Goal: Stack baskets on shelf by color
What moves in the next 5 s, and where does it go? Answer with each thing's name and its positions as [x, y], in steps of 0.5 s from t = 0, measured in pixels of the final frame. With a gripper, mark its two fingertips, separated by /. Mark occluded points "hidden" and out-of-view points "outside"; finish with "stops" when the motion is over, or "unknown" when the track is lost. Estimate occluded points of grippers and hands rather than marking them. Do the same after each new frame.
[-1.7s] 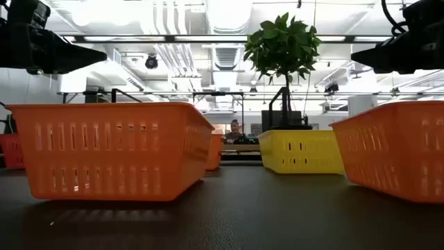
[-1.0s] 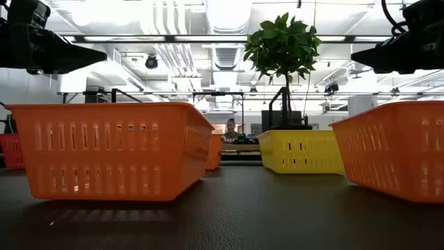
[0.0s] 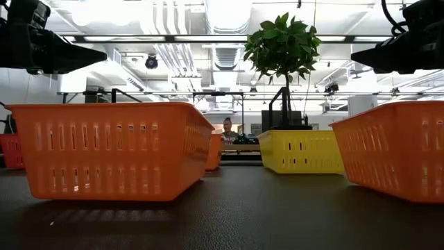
left gripper: [107, 57]/[106, 55] [107, 57]/[106, 55] [107, 57]/[106, 55] [107, 57]/[106, 55] [107, 57]/[106, 55] [107, 57]/[106, 55] [107, 57]/[106, 55] [105, 46]/[103, 42] [101, 29]/[97, 20] [99, 17]/[93, 5] [98, 12]/[94, 2]
right gripper: [351, 56]/[352, 58] [351, 56]/[352, 58] [351, 56]/[352, 58] [351, 56]/[352, 58] [351, 55]/[352, 58] [351, 55]/[352, 57] [351, 54]/[352, 56] [350, 55]/[351, 57] [348, 56]/[349, 58] [346, 47]/[347, 50] [332, 24]/[333, 27]

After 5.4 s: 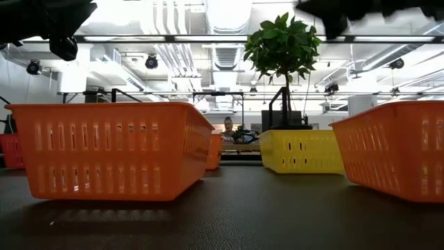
red plastic basket: [42, 151] [42, 151] [42, 151] [42, 151] [42, 151] [42, 151] [44, 148] [50, 133] [38, 113] [118, 92] [185, 93]
left gripper: [97, 6]/[94, 0] [97, 5]/[93, 0] [94, 2]/[88, 0] [89, 0]/[83, 0] stops
right gripper: [295, 5]/[297, 8] [260, 0]/[264, 0] outside [123, 30]/[127, 33] [98, 74]/[103, 78] [73, 120]/[81, 123] [64, 133]/[72, 135] [72, 128]/[75, 130] [84, 106]/[87, 107] [143, 82]/[145, 83] [187, 81]/[190, 81]

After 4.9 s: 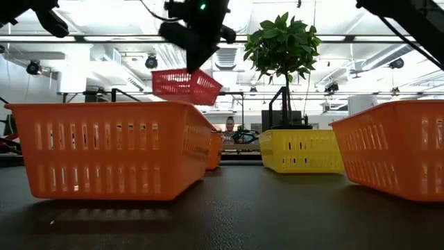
red plastic basket: [186, 87] [182, 119] [181, 125] [179, 130] [184, 133] [191, 133] [191, 133] [191, 130] hidden hidden hidden
right gripper: [189, 73]/[191, 74] [182, 111]/[185, 112] [163, 106]/[166, 107] [144, 101]/[148, 103] [146, 104]/[149, 105] [160, 112]/[164, 113] [204, 115]/[207, 116] [223, 124]/[225, 124] [207, 120]/[210, 120] [202, 97]/[205, 98] [178, 113]/[181, 114]

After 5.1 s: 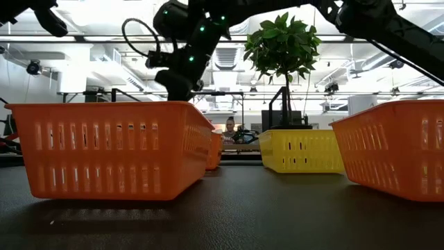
right gripper: [173, 117]/[176, 117] [190, 99]/[193, 99] [211, 124]/[214, 124] [198, 126]/[200, 127] [184, 125]/[187, 126] [179, 125]/[182, 125] [170, 120]/[173, 121] [158, 112]/[161, 113] [149, 108]/[152, 110] [156, 119]/[159, 119] [171, 102]/[174, 103]

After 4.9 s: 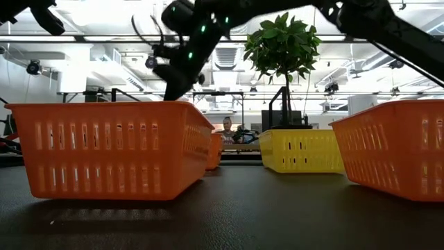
orange plastic basket: [193, 151] [193, 151] [193, 151] [194, 147] [197, 127] [200, 107] [204, 101] [203, 120] [201, 130] stops
right gripper: [163, 105]/[166, 106] [202, 92]/[206, 92] [216, 112]/[229, 112] [220, 129]/[231, 131] [214, 112]/[222, 113] [208, 95]/[213, 95] [204, 91]/[207, 91] [204, 110]/[206, 110] [201, 118]/[204, 118] [200, 110]/[203, 111] [203, 111]/[205, 112]

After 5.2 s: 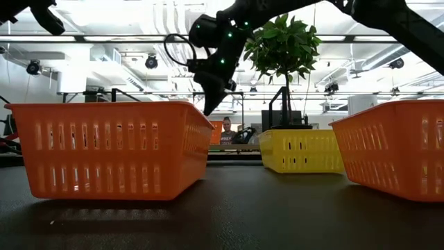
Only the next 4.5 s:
right gripper: [205, 115]/[207, 116] [203, 121]/[206, 121] [221, 116]/[224, 116] [227, 117]/[230, 117] [221, 118]/[224, 118] [217, 102]/[221, 102] [220, 88]/[225, 89] [246, 89]/[253, 91] [264, 83]/[271, 87] [279, 92]/[285, 95]

